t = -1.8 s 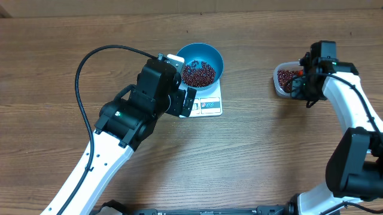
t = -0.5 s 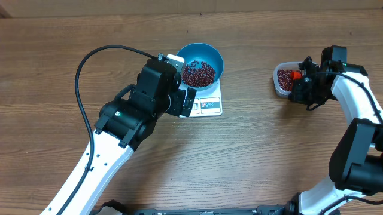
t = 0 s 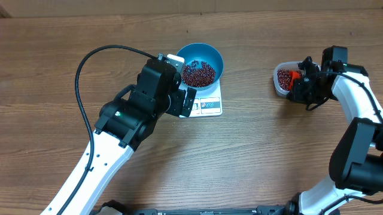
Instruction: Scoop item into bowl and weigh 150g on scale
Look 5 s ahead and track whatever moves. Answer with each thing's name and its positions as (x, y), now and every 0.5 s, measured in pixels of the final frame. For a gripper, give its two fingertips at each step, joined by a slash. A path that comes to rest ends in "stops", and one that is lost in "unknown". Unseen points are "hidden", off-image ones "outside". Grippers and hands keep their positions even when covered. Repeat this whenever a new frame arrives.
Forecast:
red measuring scoop: (295, 80) (292, 81) (292, 80) (292, 80) (292, 81) (306, 75) (306, 76) (303, 76) (298, 72) (283, 65) (258, 61)
robot's right gripper: (288, 97)/(288, 97) (285, 96)/(285, 96) (288, 94)/(288, 94) (288, 95)/(288, 95) (289, 94)/(289, 94) (303, 89)/(303, 89) (303, 91)/(303, 91) (300, 92)/(300, 92) (299, 89)/(299, 89) (283, 82)/(283, 82) (260, 82)/(260, 82)

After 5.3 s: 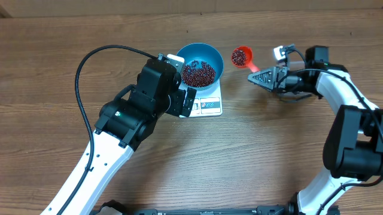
red measuring scoop: (244, 59) (224, 55) (211, 54) stops
robot's right gripper: (248, 78)/(248, 78) (230, 74)/(230, 74) (217, 74)/(217, 74) (219, 72)/(219, 72) stops

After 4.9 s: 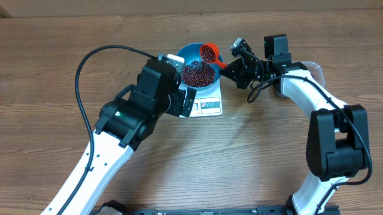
red measuring scoop: (211, 54) (211, 53) (212, 53) (212, 54) (212, 55) (212, 56) (214, 51) (229, 38) (263, 44) (297, 50) (308, 54)
robot's right gripper: (222, 71)/(222, 71) (222, 70)/(222, 70) (223, 69)/(223, 69) (226, 68)/(226, 68) (227, 68)/(227, 68) (228, 67)/(228, 67) (229, 63)/(229, 63) (241, 56)/(241, 56) (282, 63)/(282, 63) (304, 72)/(304, 72) (308, 74)/(308, 74)

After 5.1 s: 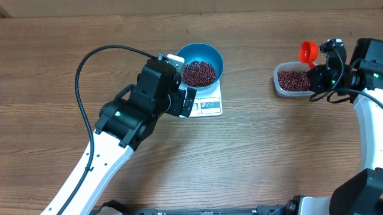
red measuring scoop: (309, 54) (309, 56) (309, 56) (309, 57) (309, 58) (309, 65) (304, 73) (302, 82) (305, 75) (309, 76) (305, 81)
robot's right gripper: (308, 75)/(308, 75) (309, 76)/(309, 76) (309, 76)/(309, 76) (309, 77)/(309, 77) (309, 78)/(309, 78) (309, 82)/(309, 82) (305, 90)/(307, 90) (306, 89)/(306, 89) (308, 83)/(308, 83) (313, 83)/(313, 83) (308, 88)/(308, 88)

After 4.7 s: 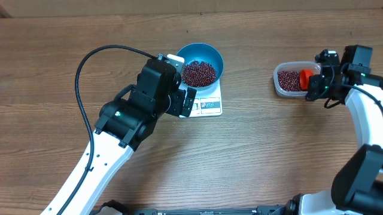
red measuring scoop: (307, 80) (304, 82) (297, 81) (291, 82) (289, 82) (290, 82) (292, 82) (300, 79) (299, 75) (283, 71) (263, 68)
robot's right gripper: (309, 87)/(309, 87) (308, 88)/(308, 88) (297, 91)/(297, 91) (289, 92)/(289, 92) (294, 93)/(294, 93) (291, 94)/(291, 94) (295, 93)/(295, 93) (305, 91)/(305, 91) (304, 88)/(304, 88) (300, 83)/(300, 83) (274, 82)/(274, 82)

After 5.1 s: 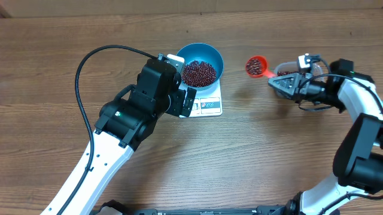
red measuring scoop: (259, 67) (234, 63) (209, 63) (201, 60) (199, 63) (204, 60) (208, 57) stops
robot's right gripper: (268, 82)/(268, 82) (245, 77)/(245, 77) (219, 75)/(219, 75) (207, 71)/(207, 71) (208, 77)/(208, 77) (212, 74)/(212, 74) (219, 69)/(219, 69) (220, 71)/(220, 71) stops

